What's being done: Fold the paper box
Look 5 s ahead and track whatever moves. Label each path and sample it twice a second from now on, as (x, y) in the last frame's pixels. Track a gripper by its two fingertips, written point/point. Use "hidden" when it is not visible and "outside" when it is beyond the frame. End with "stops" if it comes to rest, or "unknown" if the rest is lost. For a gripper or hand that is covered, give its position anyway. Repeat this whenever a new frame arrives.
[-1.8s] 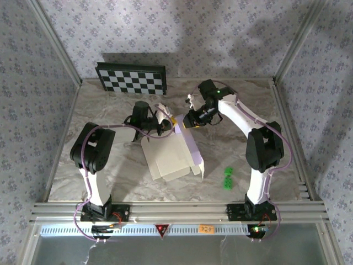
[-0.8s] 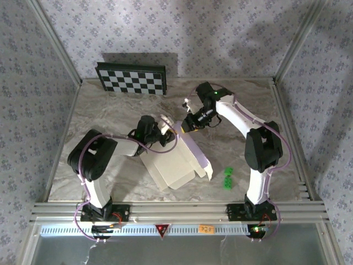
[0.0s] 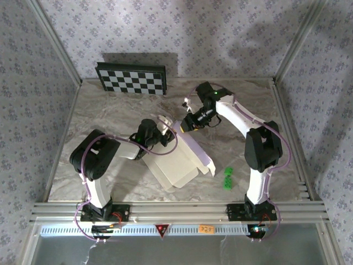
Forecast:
purple and cream paper box: (179, 154) (179, 153) (181, 152) (180, 147) (176, 141) (174, 136) (174, 139) stops
robot's left gripper: (173, 127)/(176, 130) (172, 123)/(177, 127) (174, 124)/(175, 125) (157, 123)/(159, 124) (147, 129)/(154, 130) (150, 126)/(152, 126) (151, 129)/(155, 129) (143, 126)/(154, 128) (136, 107)/(149, 107) (148, 119)/(157, 117) (150, 122)/(157, 120)
robot's right gripper: (182, 132)/(187, 131) (182, 132)/(186, 131) (181, 129)/(185, 128) (188, 121)/(196, 119) (194, 119)/(203, 119) (193, 119)/(202, 118) (194, 118)/(203, 117) (197, 115)/(206, 115) (194, 117)/(204, 118) (188, 121)/(199, 122) (189, 119)/(200, 121)

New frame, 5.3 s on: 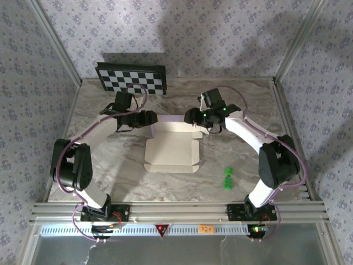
purple and cream paper box: (174, 141) (173, 141) (176, 142) (178, 143) (181, 145) (183, 151) (183, 155) (181, 157) (180, 156) (180, 154) (179, 152)
robot's left gripper: (150, 122)/(157, 120) (150, 122)/(157, 120) (150, 122)/(157, 120) (140, 121)/(152, 120) (148, 125)/(160, 128) (150, 133)/(163, 138) (155, 135)/(168, 140) (162, 132)/(174, 138) (165, 134)/(176, 140) (164, 136)/(173, 140) (161, 137)/(169, 140)
robot's right gripper: (186, 119)/(196, 122) (185, 118)/(191, 122) (186, 115)/(187, 117) (187, 113)/(187, 113) (181, 115)/(181, 116) (173, 123)/(178, 127) (186, 122)/(193, 125) (179, 126)/(186, 129) (190, 124)/(199, 126) (199, 131)/(207, 133) (192, 134)/(199, 136)

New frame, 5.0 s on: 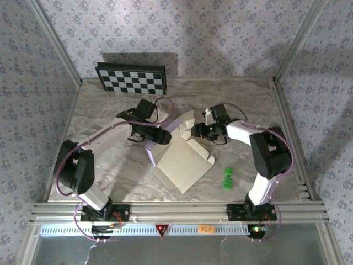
robot's left gripper: (161, 137)/(169, 140) (160, 137)/(168, 140) (160, 137)/(168, 140) (160, 137)/(168, 139) (160, 137)/(168, 139) (160, 137)/(168, 139) (161, 139)/(170, 142) (159, 140)/(167, 143) (159, 140)/(166, 145) (160, 142)/(167, 148) (159, 143)/(166, 148)
robot's right gripper: (192, 134)/(199, 136) (188, 132)/(194, 134) (186, 129)/(190, 131) (180, 133)/(184, 134) (176, 138)/(180, 139) (180, 141)/(181, 142) (179, 141)/(180, 142) (191, 134)/(196, 135) (198, 126)/(205, 125) (194, 120)/(199, 113) (193, 122)/(194, 120)

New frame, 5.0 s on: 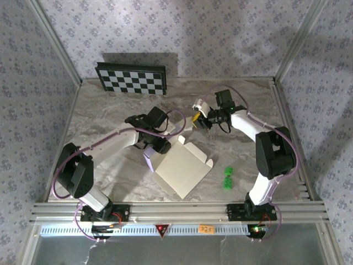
robot's right gripper: (193, 122)/(194, 120) (193, 125)/(197, 120) (186, 120)/(188, 113) (187, 122)/(188, 122) (187, 122)/(188, 122) (188, 125)/(189, 125) (188, 131)/(188, 131) (186, 135)/(186, 135) (183, 135)/(183, 135) (180, 136)/(181, 136) (177, 136)/(178, 136)

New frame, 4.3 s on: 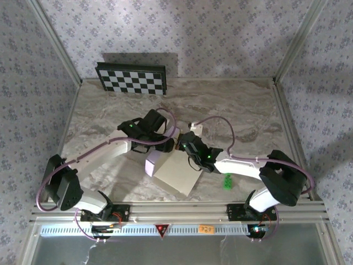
purple and cream paper box: (175, 161) (173, 161) (172, 161) (170, 161) (170, 161) (170, 162) (170, 164) (169, 165) (169, 166) stops
robot's left gripper: (158, 142)/(169, 145) (154, 139)/(165, 141) (155, 142)/(163, 142) (150, 136)/(162, 136) (156, 128)/(170, 128) (158, 132)/(170, 132) (160, 133)/(171, 133) (160, 133)/(169, 134) (161, 134)/(170, 135) (163, 136)/(172, 138) (164, 137)/(172, 139)
robot's right gripper: (182, 136)/(182, 136) (178, 136)/(178, 136) (176, 137)/(176, 137) (172, 137)/(173, 137) (172, 137)/(172, 137) (171, 138)/(172, 138) (171, 138)/(172, 138) (173, 143)/(180, 142) (188, 135)/(195, 132) (176, 149)/(179, 142) (172, 147)/(174, 140)

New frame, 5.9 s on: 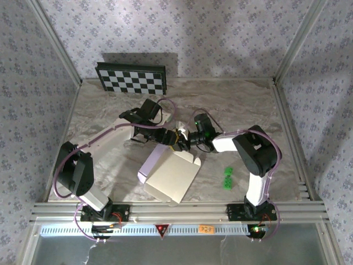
purple and cream paper box: (167, 168) (168, 164) (170, 160) (171, 158) (172, 159) (173, 160) (174, 160) (176, 160) (180, 160) (185, 159) (188, 159)
robot's left gripper: (163, 139)/(174, 142) (159, 138)/(172, 140) (152, 140)/(165, 142) (154, 142)/(161, 143) (155, 143)/(162, 144) (155, 143)/(162, 144) (155, 143)/(162, 144) (155, 143)/(162, 144) (153, 142)/(163, 144) (142, 132)/(157, 134) (137, 142)/(151, 142)
robot's right gripper: (168, 145)/(169, 141) (167, 139)/(167, 139) (171, 135)/(172, 135) (172, 134)/(172, 134) (171, 136)/(174, 133) (170, 135)/(170, 135) (169, 135)/(171, 133) (167, 134)/(171, 131) (168, 133)/(168, 133) (173, 123)/(174, 123) (184, 140)/(184, 139)

